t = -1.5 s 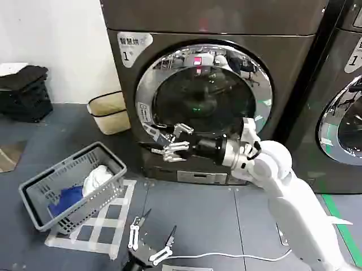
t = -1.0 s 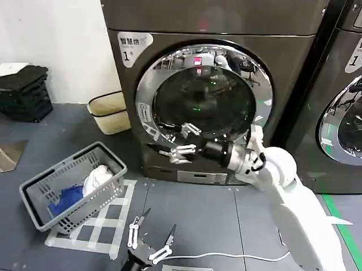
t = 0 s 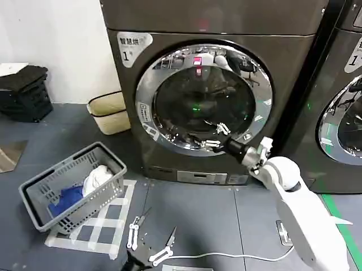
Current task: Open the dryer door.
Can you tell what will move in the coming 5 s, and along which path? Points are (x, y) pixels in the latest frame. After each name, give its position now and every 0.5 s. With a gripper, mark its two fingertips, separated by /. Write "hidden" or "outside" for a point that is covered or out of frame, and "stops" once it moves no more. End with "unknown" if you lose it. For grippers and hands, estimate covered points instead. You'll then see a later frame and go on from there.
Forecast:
round glass dryer door with chrome rim: (204, 99) (204, 99) (204, 99) (204, 99) (204, 99) (204, 99) (204, 99) (204, 99) (204, 100) (201, 101) (198, 105)
left gripper: (151, 207)/(176, 226) (151, 207)/(176, 226) (151, 208)/(177, 226) (152, 208)/(177, 226) (151, 208)/(177, 226) (151, 208)/(176, 226) (150, 208)/(176, 226) (150, 208)/(176, 225) (149, 207)/(175, 225) (144, 208)/(172, 222) (133, 210)/(165, 219)
right gripper: (187, 134)/(204, 120) (177, 130)/(194, 117) (168, 126)/(185, 113) (158, 121)/(175, 110) (153, 120)/(169, 108) (147, 118)/(164, 107) (142, 117)/(159, 106) (138, 117)/(156, 106) (132, 117)/(151, 105) (127, 121)/(147, 107) (126, 130)/(143, 115)

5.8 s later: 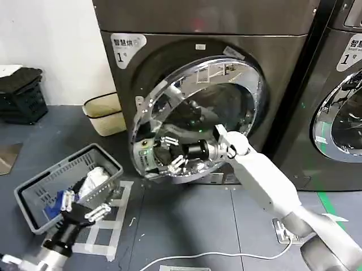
round glass dryer door with chrome rim: (198, 119) (205, 124) (205, 125) (206, 126) (207, 127) (220, 135) (235, 145) (266, 157) (305, 163) (331, 155) (340, 142)
left gripper: (84, 178)/(114, 192) (87, 157)/(112, 168) (95, 146)/(119, 158) (111, 135)/(129, 154) (136, 131)/(145, 155) (169, 134)/(178, 162) (201, 136)/(213, 169) (229, 140)/(241, 172) (257, 144)/(269, 175) (278, 145)/(292, 172) (280, 147)/(295, 169)
right gripper: (145, 171)/(152, 145) (159, 188)/(150, 151) (171, 193)/(166, 163) (199, 196)/(192, 165) (235, 204)/(229, 169) outside outside outside outside outside outside

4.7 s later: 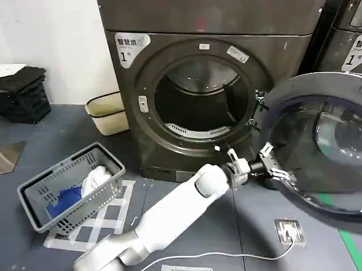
round glass dryer door with chrome rim: (338, 150) (340, 137) stops
left gripper: (284, 145)/(300, 169) (277, 148)/(292, 169) (234, 158)/(252, 176) (192, 167)/(212, 183) (131, 181)/(150, 189) (91, 194)/(105, 199) (83, 188)/(75, 199) (77, 176)/(61, 190) (69, 164)/(51, 180) (63, 172)/(45, 187) (63, 173)/(45, 188)

